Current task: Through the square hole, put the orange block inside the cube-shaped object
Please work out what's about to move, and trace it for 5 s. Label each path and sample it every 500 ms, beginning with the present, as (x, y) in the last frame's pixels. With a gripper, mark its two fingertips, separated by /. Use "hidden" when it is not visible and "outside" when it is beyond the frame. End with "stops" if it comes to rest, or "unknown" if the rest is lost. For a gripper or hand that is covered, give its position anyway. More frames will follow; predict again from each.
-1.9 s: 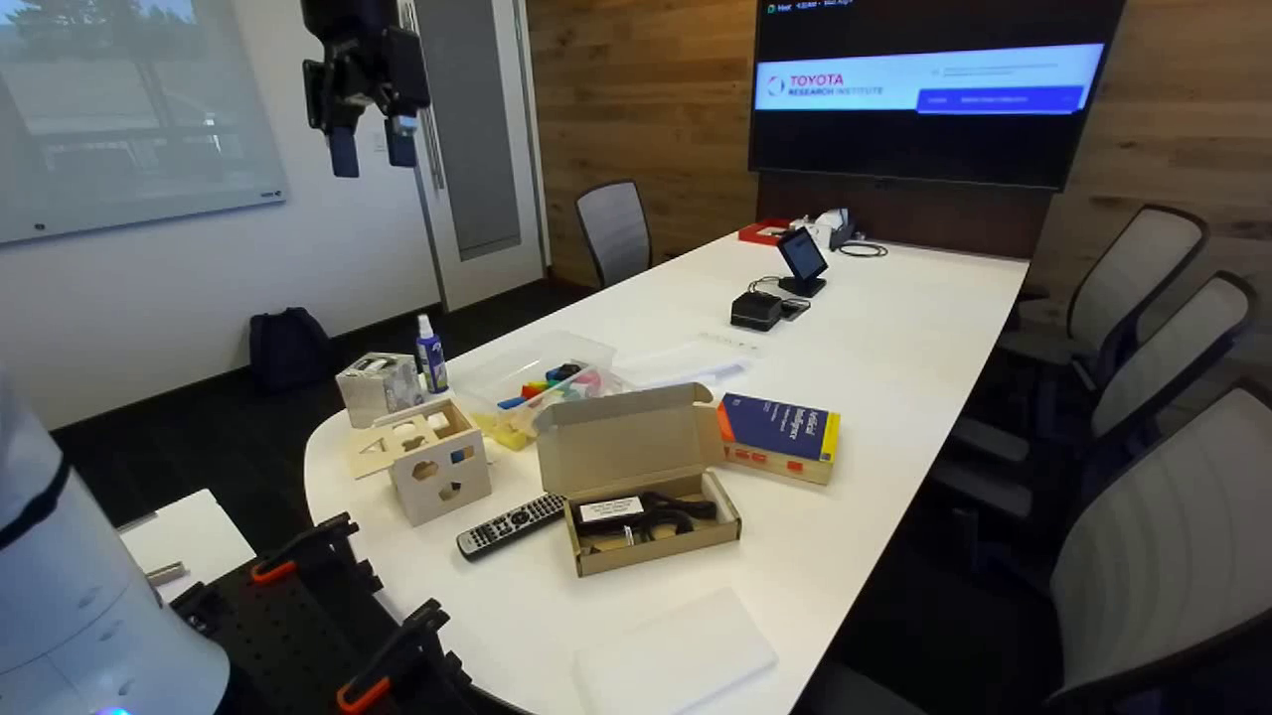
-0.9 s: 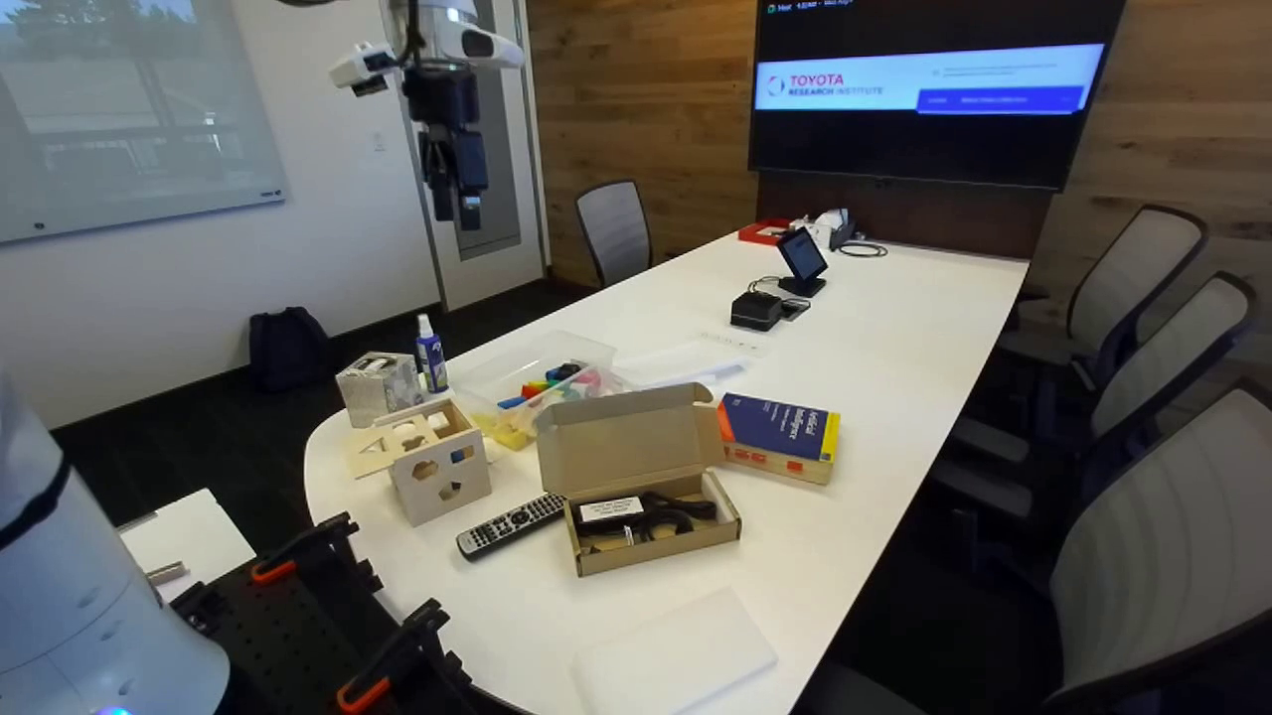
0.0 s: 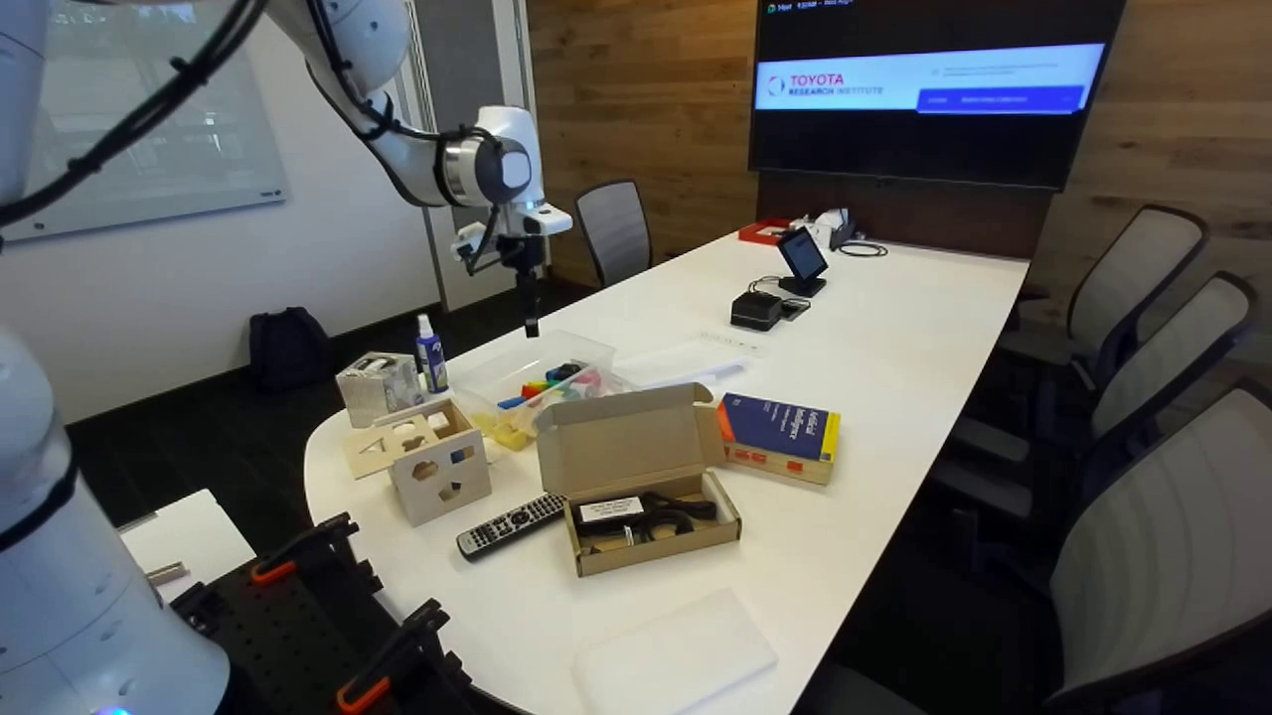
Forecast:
gripper: (534, 336)/(532, 318) (547, 360)/(552, 340) (568, 386)/(574, 361) (574, 401)/(583, 375) (585, 417)/(596, 391) (589, 422)/(602, 395) (586, 424)/(603, 399) (581, 423)/(601, 399) (579, 422)/(603, 400) (577, 431)/(604, 410) (577, 438)/(605, 417)

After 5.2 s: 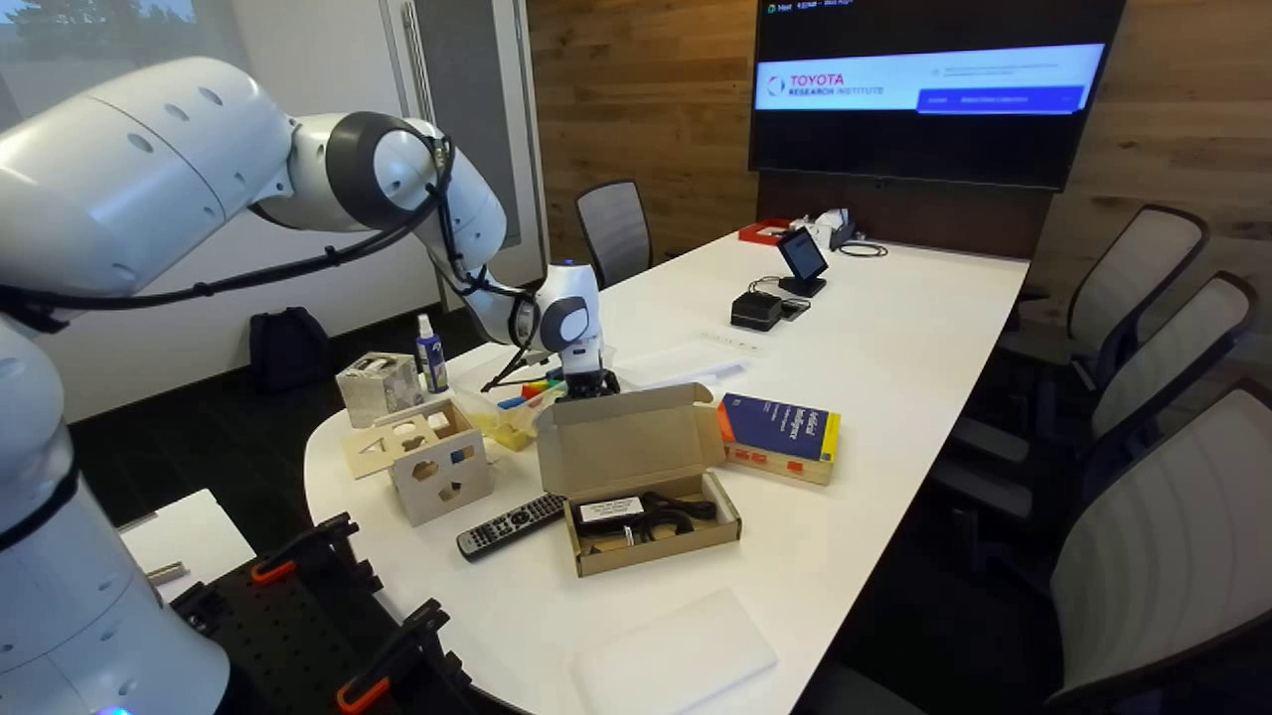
orange block: hidden hidden hidden (564, 373) (529, 370) (476, 370) (448, 384) (420, 399) (405, 405) (400, 405) (390, 413)
gripper: (581, 436)/(603, 420) (586, 439)/(598, 430) (585, 437)/(596, 429) (575, 397)/(585, 387) (530, 373)/(537, 363) (463, 377)/(468, 368) (426, 394)/(430, 384) (408, 410)/(410, 399) (407, 410)/(407, 400) (403, 410)/(400, 400) (389, 416)/(386, 406)

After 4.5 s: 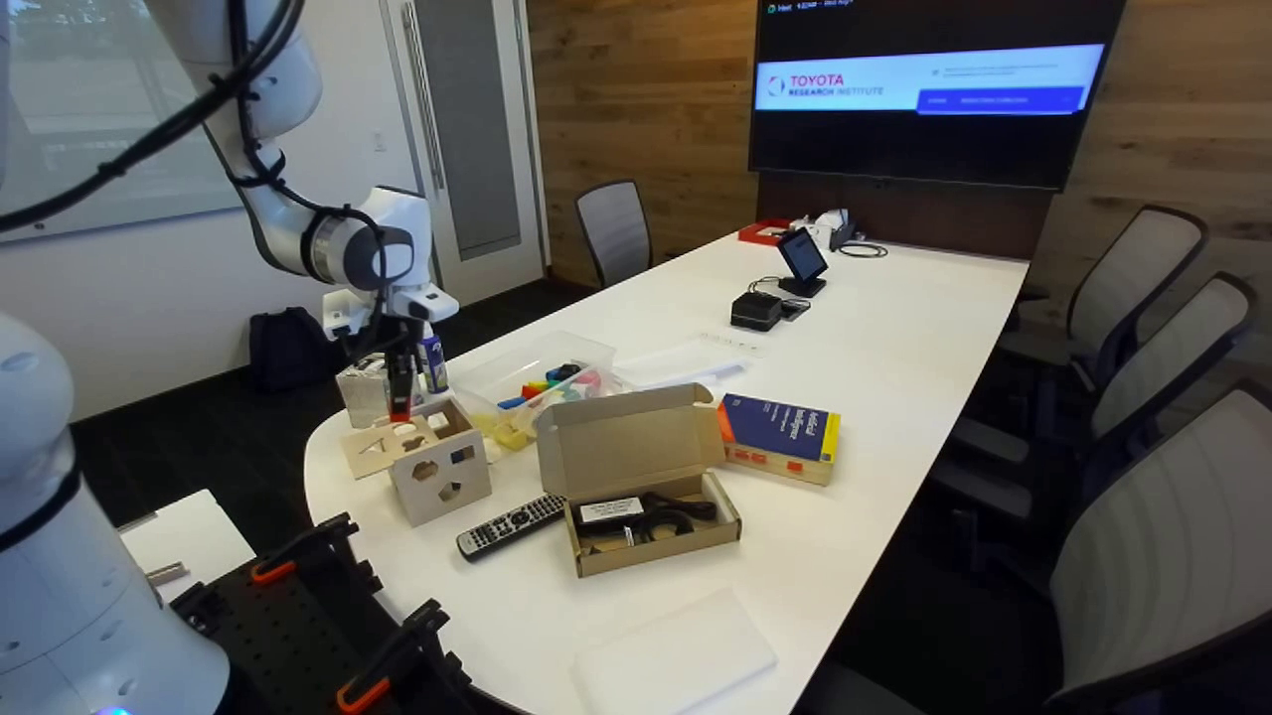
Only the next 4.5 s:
orange block: (400, 405) (390, 413) (394, 415) (402, 414) (403, 415) (404, 417) (405, 419) (441, 485) stops
gripper: (402, 410)/(399, 400) (389, 416)/(385, 406) (396, 418)/(392, 409) (406, 418)/(402, 409) (405, 419)/(400, 410) (406, 421)/(401, 412) (407, 423)/(402, 414) (412, 422)/(402, 405) (418, 411)/(406, 390) (439, 374)/(421, 352)

